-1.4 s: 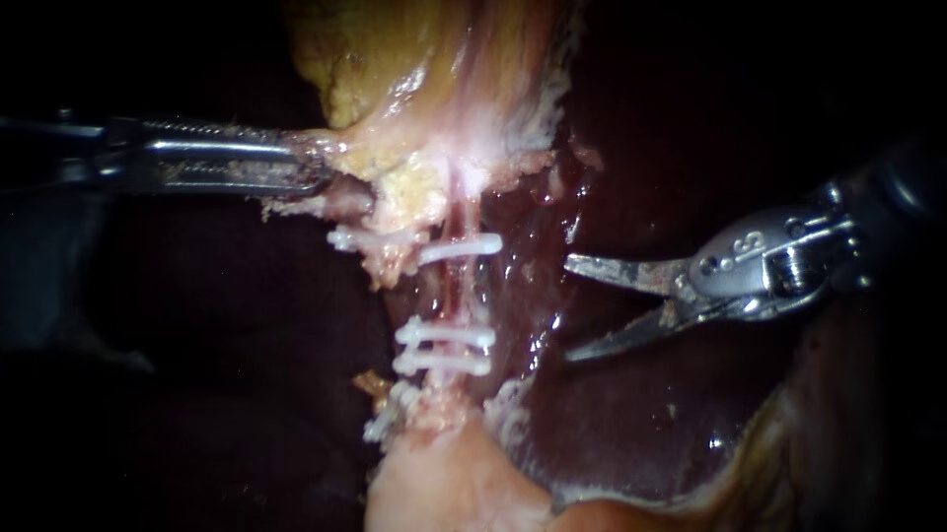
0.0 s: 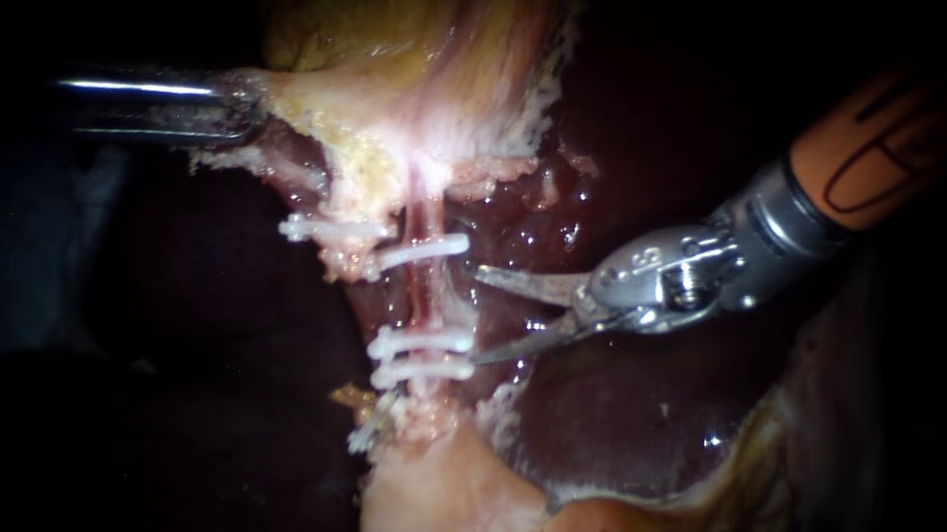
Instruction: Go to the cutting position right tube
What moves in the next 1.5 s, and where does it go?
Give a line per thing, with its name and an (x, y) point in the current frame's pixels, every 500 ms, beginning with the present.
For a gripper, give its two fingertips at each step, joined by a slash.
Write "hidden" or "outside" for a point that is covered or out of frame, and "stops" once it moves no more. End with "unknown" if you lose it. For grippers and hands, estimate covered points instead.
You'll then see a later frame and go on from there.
reddish tube with white clips: (425, 293) (415, 293) (401, 292) (388, 291)
right gripper: (475, 272)/(473, 361) (409, 280)/(399, 359) (345, 285)/(329, 357) (308, 284)/(291, 356)

